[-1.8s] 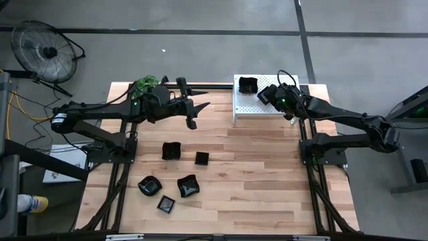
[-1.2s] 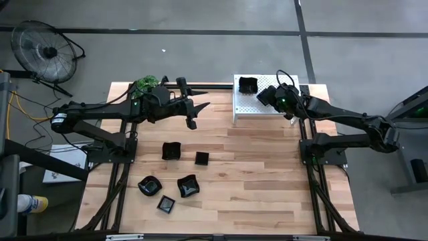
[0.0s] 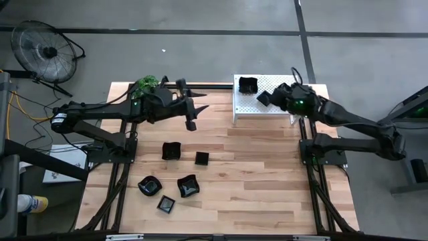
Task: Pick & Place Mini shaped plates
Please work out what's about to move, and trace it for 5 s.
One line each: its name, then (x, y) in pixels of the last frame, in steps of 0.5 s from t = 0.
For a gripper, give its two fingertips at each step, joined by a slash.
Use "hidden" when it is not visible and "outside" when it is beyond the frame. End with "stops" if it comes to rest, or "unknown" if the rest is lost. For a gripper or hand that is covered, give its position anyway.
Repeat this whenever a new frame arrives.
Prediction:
black wavy square bowl: (171, 151) (171, 151) (171, 151) (171, 151) (171, 151) (171, 151) (171, 151) (172, 151) (176, 152) (180, 152) (189, 144)
robot's left gripper: (206, 95)/(208, 104) (197, 107)/(199, 116) (192, 128)/(196, 134) (169, 136)/(174, 141) (160, 144)/(166, 148) (160, 149)/(166, 152) (161, 149)/(167, 152) (162, 150)/(167, 152) (164, 151)/(165, 151) (171, 148)/(171, 148) (181, 138)/(181, 138)
robot's right gripper: (268, 96)/(270, 97) (272, 97)/(274, 96) (270, 108)/(272, 107) (269, 121)/(270, 119) (268, 132)/(269, 129) (268, 137)/(269, 134) stops

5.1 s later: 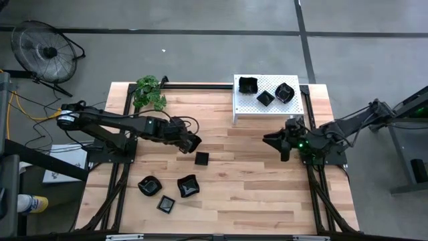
black wavy square bowl: (191, 142) (207, 125) (220, 105) (229, 97) (230, 90) (230, 85) stops
robot's left gripper: (182, 137)/(182, 137) (197, 123)/(197, 123) (208, 98)/(208, 98) (218, 94)/(218, 94) (215, 84)/(215, 84) (218, 80)/(218, 80) (218, 80)/(218, 80) (218, 81)/(218, 81) (219, 83)/(219, 83) (220, 84)/(220, 84) (222, 87)/(223, 87)
robot's right gripper: (263, 139)/(264, 136) (252, 142)/(252, 138) (252, 125)/(254, 122) (243, 106)/(247, 102) (243, 104)/(246, 100) (240, 99)/(243, 95) (234, 100)/(239, 95) (233, 95)/(238, 91) (233, 94)/(237, 90) (235, 91)/(236, 91) (237, 90)/(237, 90)

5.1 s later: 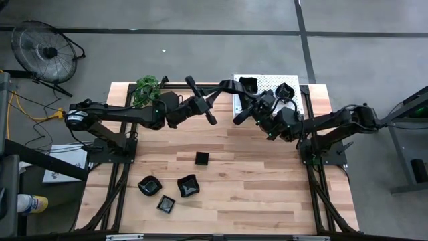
black wavy square bowl: (231, 86) (232, 85) (240, 75) (247, 66) (246, 68) (246, 71) (246, 75) (246, 80) (248, 82) (248, 81) (247, 85)
robot's left gripper: (222, 86)/(223, 87) (221, 83)/(225, 92) (211, 81)/(215, 91) (196, 71)/(200, 81) (198, 73)/(201, 84) (199, 92)/(199, 102) (198, 99)/(196, 109) stops
robot's right gripper: (237, 90)/(237, 90) (239, 89)/(239, 89) (248, 77)/(248, 77) (256, 68)/(256, 68) (254, 66)/(254, 66) (251, 70)/(251, 70) (253, 75)/(253, 75) (252, 80)/(252, 80) (255, 82)/(255, 82) (255, 81)/(255, 81) (255, 86)/(255, 86)

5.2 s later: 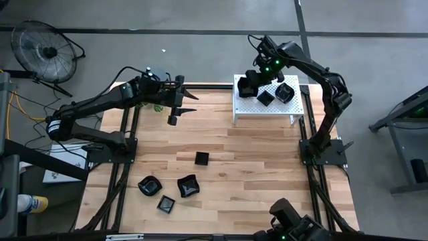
robot's left gripper: (198, 99)/(196, 109) (198, 99)/(196, 109) (196, 100)/(195, 110) (191, 112)/(190, 121) (187, 125)/(189, 132) (185, 143)/(190, 148) (189, 153)/(194, 157) (190, 155)/(196, 158) (193, 154)/(199, 157) stops
robot's right gripper: (255, 87)/(255, 87) (252, 86)/(255, 86) (256, 78)/(259, 78) (257, 85)/(261, 83) (266, 99)/(269, 95) (267, 114)/(270, 110) (267, 121)/(270, 116) stops

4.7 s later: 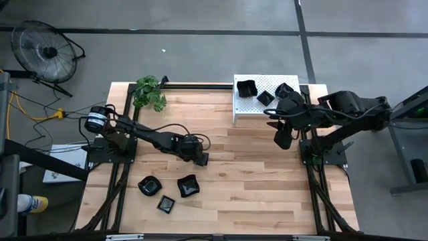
small black square plate: (202, 159) (202, 159) (203, 159) (204, 160) (207, 160) (218, 156) (231, 147) (241, 126) (244, 119) (244, 115) (244, 113)
robot's left gripper: (194, 156)/(200, 159) (194, 156)/(199, 158) (196, 157)/(198, 157) (199, 156)/(199, 156) (202, 156)/(202, 156) (212, 153)/(212, 154) (228, 143)/(228, 143) (238, 123)/(238, 123) (239, 111)/(239, 111) stops
robot's right gripper: (268, 123)/(270, 118) (269, 124)/(271, 118) (269, 124)/(271, 118) (270, 124)/(273, 119) (265, 135)/(268, 131) (254, 148)/(256, 143) (248, 145)/(250, 141) (250, 132)/(253, 128) (255, 121)/(259, 117) (250, 117)/(254, 113) (250, 116)/(252, 114)

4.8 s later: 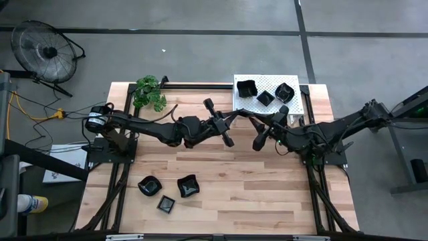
small black square plate: (244, 113) (244, 113) (244, 113) (244, 112) (245, 111) (250, 104) (260, 98) (266, 95) stops
robot's left gripper: (239, 111)/(239, 111) (239, 111)/(239, 111) (239, 111)/(239, 111) (240, 112)/(241, 114) (240, 111)/(241, 115) (234, 104)/(236, 109) (227, 102)/(228, 107) (231, 102)/(231, 107) (227, 107)/(226, 112) (220, 109)/(218, 114) (219, 111)/(217, 115)
robot's right gripper: (249, 117)/(252, 113) (251, 115)/(251, 115) (250, 116)/(250, 116) (250, 115)/(250, 115) (251, 114)/(251, 114) (253, 109)/(253, 109) (268, 98)/(268, 98) (273, 98)/(273, 98) stops

